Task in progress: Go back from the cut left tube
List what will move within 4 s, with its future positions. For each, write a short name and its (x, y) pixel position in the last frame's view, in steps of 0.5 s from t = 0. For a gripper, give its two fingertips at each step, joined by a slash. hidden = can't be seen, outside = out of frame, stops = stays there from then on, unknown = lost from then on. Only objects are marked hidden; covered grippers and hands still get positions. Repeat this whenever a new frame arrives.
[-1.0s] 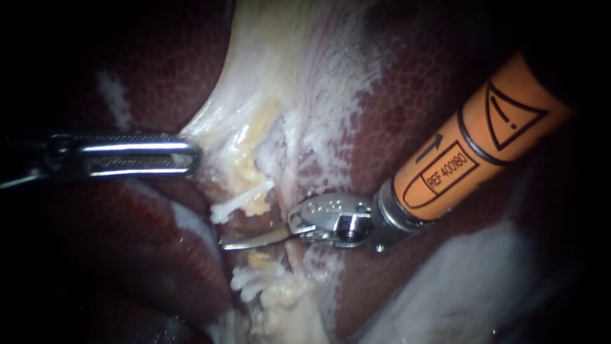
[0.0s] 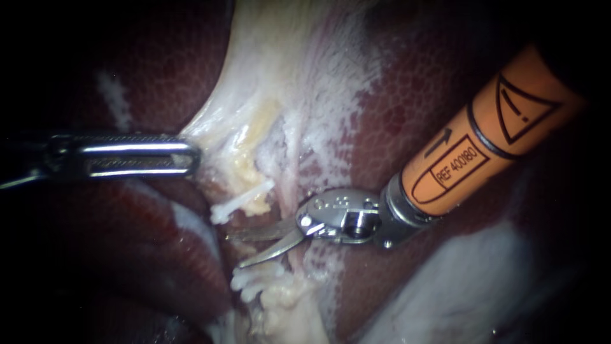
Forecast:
pale gallbladder with clipped duct: (262, 100) (262, 100) (262, 100) (262, 100) (262, 100) (267, 100) (274, 99) (291, 97) (292, 97)
left gripper: (199, 151)/(197, 165) (199, 151)/(197, 165) (200, 151)/(198, 165) (201, 151)/(199, 165) (201, 151)/(200, 165) (212, 150)/(210, 164) (225, 148)/(223, 162) (261, 154)/(259, 166) (264, 154)/(263, 166)
right gripper: (225, 236)/(239, 266) (243, 235)/(259, 265) (312, 201)/(333, 233) (356, 170)/(380, 220) (365, 169)/(389, 226) (367, 169)/(389, 227) (368, 168)/(389, 227) (374, 168)/(394, 228) (377, 166)/(396, 227)

